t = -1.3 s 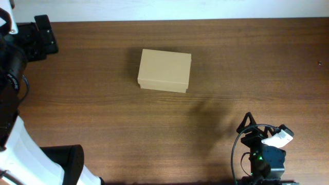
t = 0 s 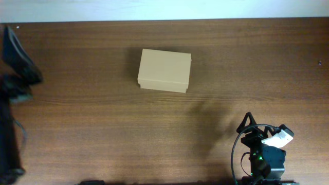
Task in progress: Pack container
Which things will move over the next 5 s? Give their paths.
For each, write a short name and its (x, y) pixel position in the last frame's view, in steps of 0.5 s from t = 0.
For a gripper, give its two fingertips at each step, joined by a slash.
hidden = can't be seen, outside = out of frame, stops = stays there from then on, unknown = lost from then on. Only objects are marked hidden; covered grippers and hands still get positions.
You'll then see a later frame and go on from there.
robot's left gripper: outside/(6, 28) (5, 108)/(49, 93) (50, 110)/(84, 101) (64, 112)/(94, 105) (66, 116)/(95, 109) (71, 120)/(99, 114) stops

